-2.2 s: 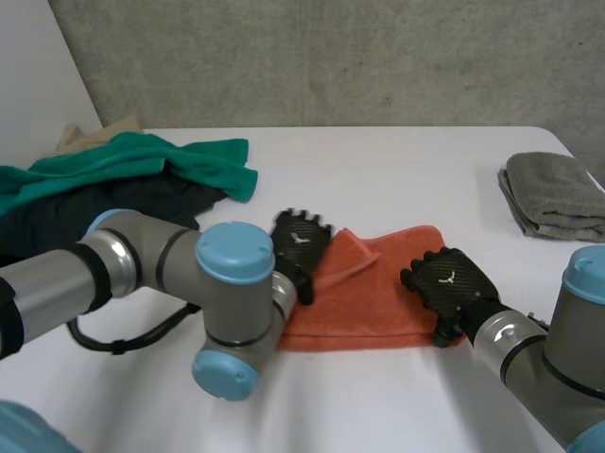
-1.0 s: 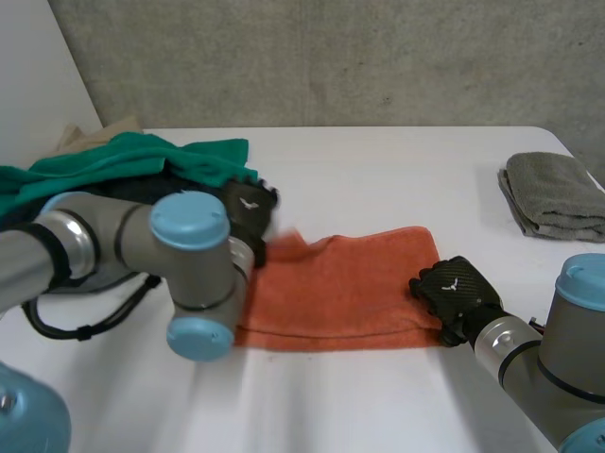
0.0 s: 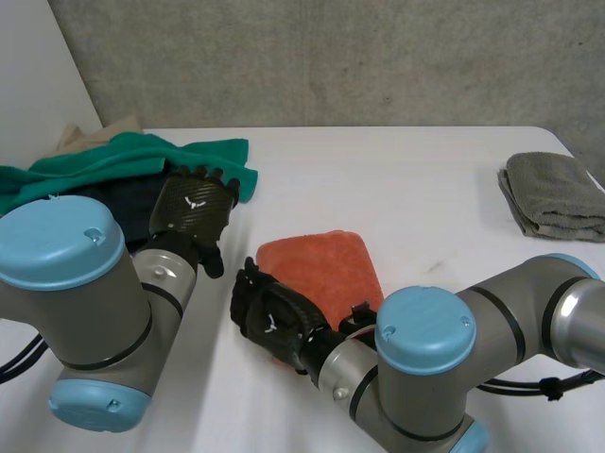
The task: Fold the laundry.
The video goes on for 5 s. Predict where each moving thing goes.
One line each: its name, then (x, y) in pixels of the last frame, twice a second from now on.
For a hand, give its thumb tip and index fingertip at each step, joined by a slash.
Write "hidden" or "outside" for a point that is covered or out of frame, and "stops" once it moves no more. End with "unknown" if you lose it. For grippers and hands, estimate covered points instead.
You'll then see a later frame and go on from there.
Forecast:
orange towel: (321, 298) (321, 298) (321, 298) (320, 298) (312, 270) (472, 111) (538, 132) (558, 176) stops
green towel: (128, 170) (128, 170) (128, 170) (128, 170) (128, 170) (128, 170) (128, 170) (128, 170) (132, 162) (180, 155) (331, 268)
left robot hand: (216, 275)/(235, 186) (323, 289)/(340, 196) (279, 328)/(297, 243) (323, 288)/(372, 192) (321, 259)/(375, 172) (307, 209)/(360, 112) (313, 220)/(366, 124) (272, 220)/(320, 129) (76, 157)/(97, 94) (142, 127)/(166, 89) (321, 302)/(374, 225)
right robot hand: (246, 332)/(235, 307) (388, 300)/(366, 210) (381, 324)/(348, 245) (355, 353)/(315, 272) (349, 304)/(323, 253) (511, 130)/(504, 96) outside outside (438, 213)/(397, 129) (469, 254)/(430, 173) (490, 261)/(460, 176)

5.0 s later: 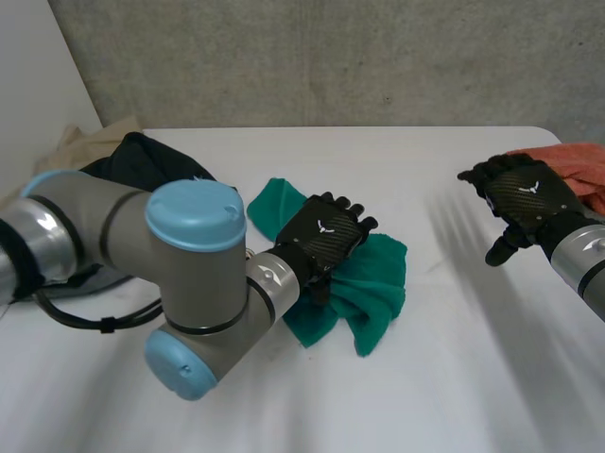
green towel: (331, 268) (333, 270) (334, 272) (296, 293) (258, 313) (260, 314) (262, 315) (271, 300) (291, 259) (308, 227) (313, 229)
left robot hand: (321, 302)/(374, 225) (305, 278)/(345, 210) (290, 253)/(316, 195) (220, 230)/(240, 164) (156, 223)/(171, 150) (168, 279)/(182, 216) (179, 335)/(193, 282) (191, 334)/(204, 292) (203, 249)/(216, 216) (211, 188)/(225, 159) (200, 223)/(219, 178)
right robot hand: (490, 261)/(460, 176) (450, 268)/(421, 205) (410, 275)/(381, 234) (342, 293)/(303, 232) (286, 306)/(239, 226) (302, 292)/(268, 231) (318, 278)/(297, 237) (356, 253)/(340, 222) (426, 209)/(405, 175) (484, 180)/(460, 143) (491, 206)/(470, 172)

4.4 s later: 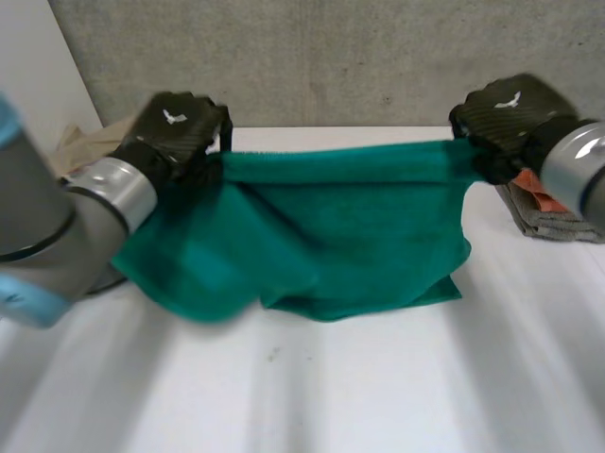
green towel: (307, 226) (312, 228) (317, 230) (318, 232) (314, 235) (316, 233) (330, 237) (363, 286) (367, 269) (364, 261) (364, 261)
left robot hand: (213, 181)/(226, 156) (202, 216)/(220, 174) (192, 252)/(215, 192) (179, 275)/(202, 216) (162, 280)/(185, 240) (148, 260)/(172, 227) (137, 237)/(154, 211) (142, 301)/(163, 269) (196, 238)/(220, 186) (205, 252)/(233, 179) (203, 266)/(233, 185)
right robot hand: (482, 175)/(458, 137) (490, 201)/(468, 166) (497, 228)/(479, 195) (502, 246)/(485, 215) (501, 253)/(484, 224) (511, 253)/(493, 223) (548, 252)/(527, 220) (589, 278)/(564, 245) (546, 231)/(518, 178) (544, 267)/(520, 211) (574, 297)/(549, 244)

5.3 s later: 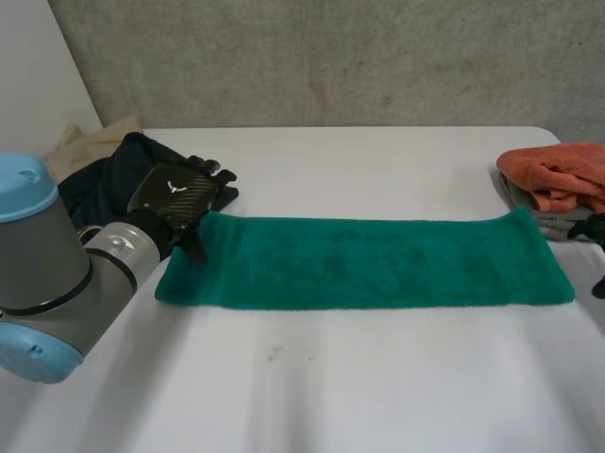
green towel: (364, 261) (364, 263) (364, 264) (355, 270) (341, 279) (340, 282) (332, 285) (331, 286) (327, 284) (322, 265) (365, 204)
left robot hand: (201, 261)/(233, 176) (199, 261)/(231, 172) (196, 261)/(228, 169) (199, 257)/(232, 162) (212, 254)/(248, 155) (247, 265)/(279, 167) (313, 286)/(331, 193) (294, 297)/(309, 209) (343, 256)/(394, 156) (339, 253)/(403, 159) (321, 222)/(382, 124)
right robot hand: (596, 293)/(570, 235) (504, 266)/(474, 218) (412, 239)/(377, 201) (365, 250)/(324, 203) (388, 282)/(347, 219) (396, 264)/(368, 210) (381, 285)/(356, 206) (381, 306)/(349, 227) (362, 336)/(321, 258) (356, 299)/(325, 250) (398, 209)/(375, 167)

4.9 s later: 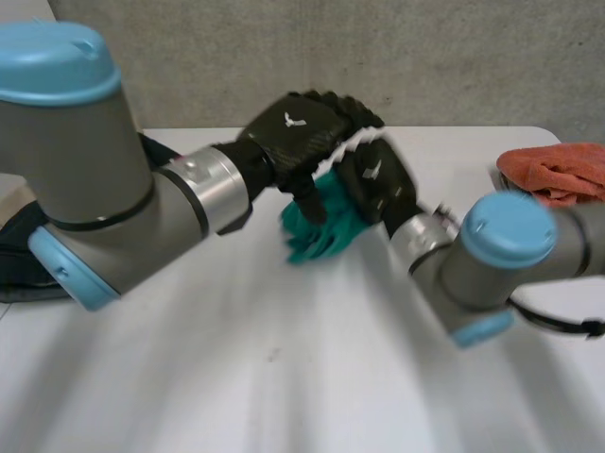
green towel: (331, 212) (502, 172) (571, 157) (573, 159) stops
dark navy shorts: (109, 222) (109, 222) (109, 223) (110, 224) (111, 225) (270, 167) (363, 233) (374, 254) (377, 243) (385, 215) (358, 247)
left robot hand: (320, 222)/(381, 125) (324, 222)/(386, 121) (284, 218)/(337, 132) (214, 210)/(250, 153) (145, 202)/(164, 173) (252, 132)/(266, 87) (317, 184)/(345, 119) (289, 229)/(319, 169) (270, 246)/(297, 205) (258, 218)/(285, 172) (258, 260)/(288, 186)
right robot hand: (364, 215)/(337, 172) (536, 185)/(525, 147) (566, 204)/(551, 159) (500, 256)/(468, 197) (435, 308)/(386, 234) (458, 280)/(420, 191) (518, 254)/(502, 163) (480, 271)/(466, 209) (434, 224)/(412, 185) (481, 137)/(462, 95) (453, 160)/(441, 82)

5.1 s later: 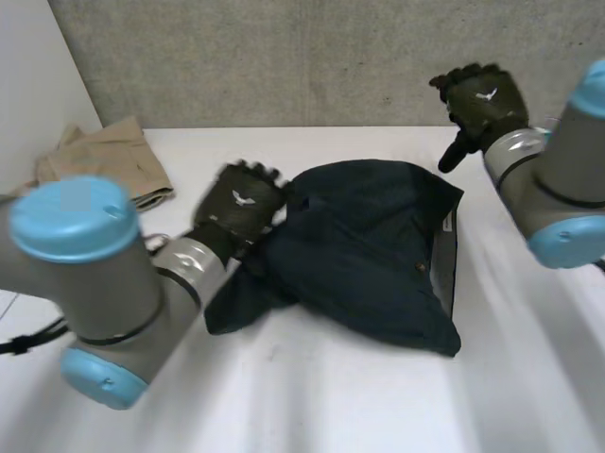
dark navy shorts: (352, 257) (346, 260) (346, 244) (347, 220) (349, 146) (334, 108) (314, 217) (329, 227) (342, 238) (354, 249) (408, 257)
left robot hand: (259, 272)/(290, 192) (208, 323)/(233, 241) (203, 304)/(220, 259) (178, 216)/(196, 179) (144, 154)/(164, 106) outside (205, 269)/(226, 221) (233, 216)/(251, 180) (252, 177)/(268, 138) (238, 196)/(259, 110) (243, 219)/(264, 125)
right robot hand: (442, 169)/(432, 83) (442, 323)/(419, 257) (441, 301)/(417, 253) (479, 181)/(454, 133) (500, 115)/(476, 73) outside (422, 225)/(401, 186) (442, 213)/(422, 179) (458, 215)/(438, 182) (472, 262)/(447, 216) (528, 252)/(507, 217)

